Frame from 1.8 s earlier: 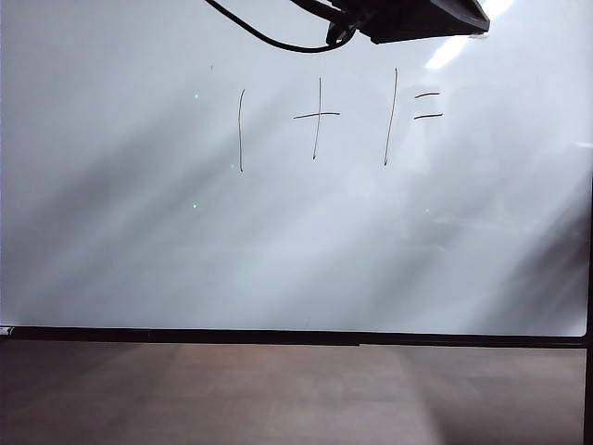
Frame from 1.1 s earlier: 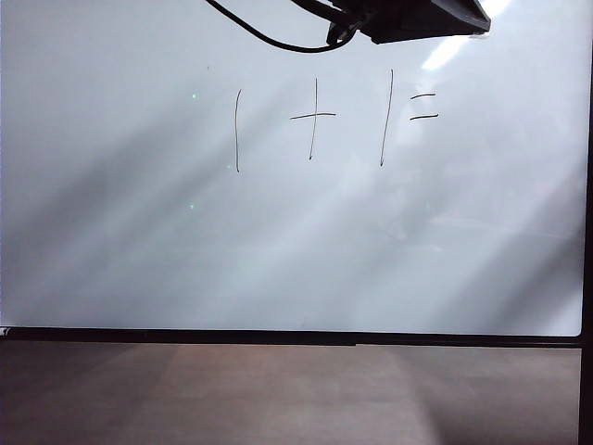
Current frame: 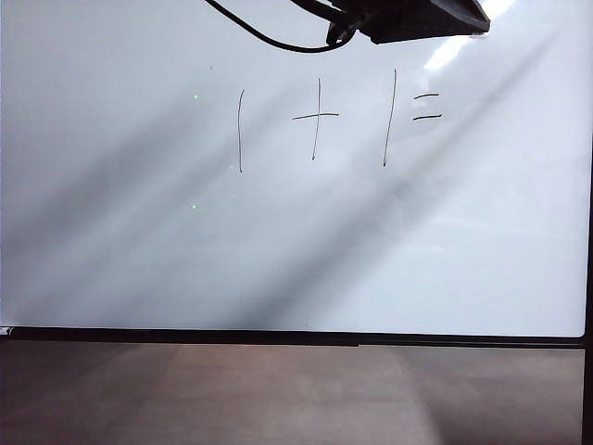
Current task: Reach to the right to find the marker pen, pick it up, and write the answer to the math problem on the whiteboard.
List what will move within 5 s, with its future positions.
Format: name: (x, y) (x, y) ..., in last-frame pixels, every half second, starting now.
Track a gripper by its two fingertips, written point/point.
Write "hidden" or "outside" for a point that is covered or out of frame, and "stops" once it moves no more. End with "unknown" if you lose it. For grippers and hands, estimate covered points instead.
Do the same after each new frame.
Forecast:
black and white marker pen: hidden hidden hidden hidden (540, 22) (507, 39) (495, 39) (498, 48) (499, 64) stops
robot's left gripper: (478, 21)/(478, 21) (390, 64)/(390, 64) (360, 30)/(360, 30) (352, 37)/(352, 37) (344, 17)/(344, 17) (345, 23)/(345, 23) (345, 27)/(345, 27) (345, 29)/(345, 29) stops
robot's right gripper: outside outside outside outside (550, 16)/(558, 20) (510, 48)/(517, 51) (494, 32)/(501, 35) (508, 43)/(515, 45) (504, 61)/(511, 62) (502, 63)/(509, 65) (507, 60)/(514, 62)

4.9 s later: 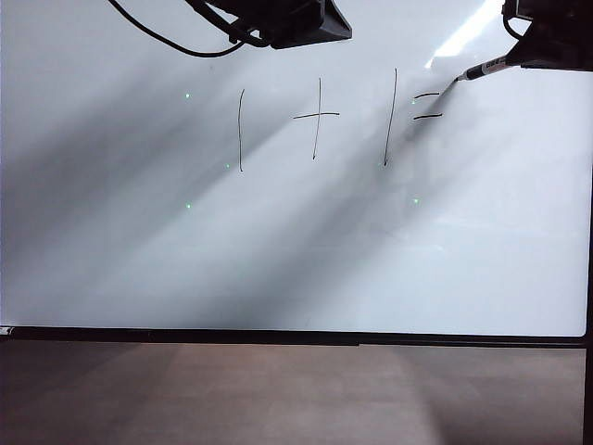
black and white marker pen: (498, 64) (522, 63) (540, 64) (541, 74) (541, 85) (533, 94) (507, 93) (503, 92) (501, 91) (508, 93) (533, 98)
robot's right gripper: (504, 60)/(511, 62) (530, 61)/(537, 62) (549, 61)/(556, 63) (548, 69)/(556, 70) (556, 107)/(564, 108) (538, 92)/(546, 94) (513, 90)/(520, 92) (510, 91)/(517, 93) (506, 90)/(512, 92) (515, 92)/(521, 94) (543, 96)/(550, 98)

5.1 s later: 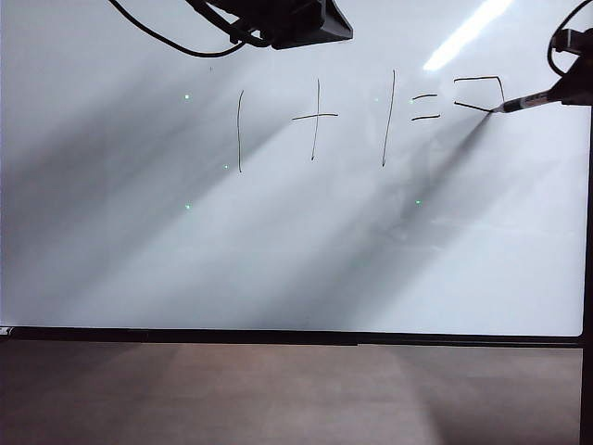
black and white marker pen: (536, 99) (548, 88) (548, 95) (529, 97) (514, 93) (504, 86) (500, 91) (495, 98) (492, 123) (495, 135) (494, 148)
robot's right gripper: (547, 97)/(554, 98) (560, 95)/(567, 97) (554, 89)/(561, 92) (529, 86)/(536, 88) (515, 81)/(521, 84) (510, 85)/(517, 87) (507, 84)/(513, 87) (502, 97)/(508, 100) (498, 126)/(504, 128) (500, 138)/(506, 140) (500, 154)/(506, 156)

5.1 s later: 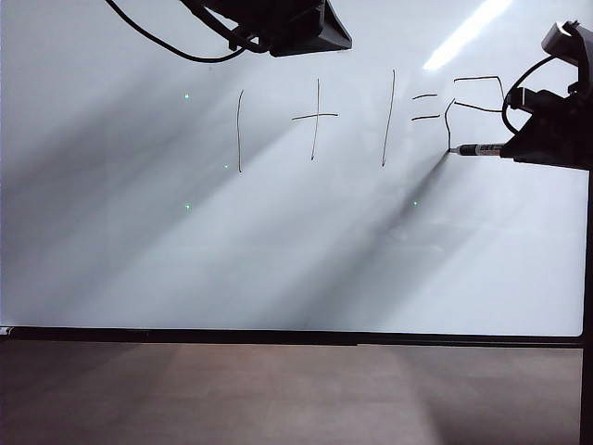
black and white marker pen: (494, 149) (532, 149) (560, 143) (579, 114) (587, 74) hidden hidden hidden hidden hidden hidden
robot's left gripper: (345, 42)/(345, 42) (345, 42)/(345, 42) (345, 42)/(345, 42) (344, 44)/(344, 44) (345, 46)/(345, 46) (345, 47)/(345, 47) (345, 52)/(345, 52) (345, 53)/(345, 53) (345, 53)/(345, 53) (335, 40)/(335, 40) outside
robot's right gripper: (501, 154)/(507, 156) (543, 149)/(549, 151) (571, 141)/(577, 144) outside outside outside outside outside outside stops

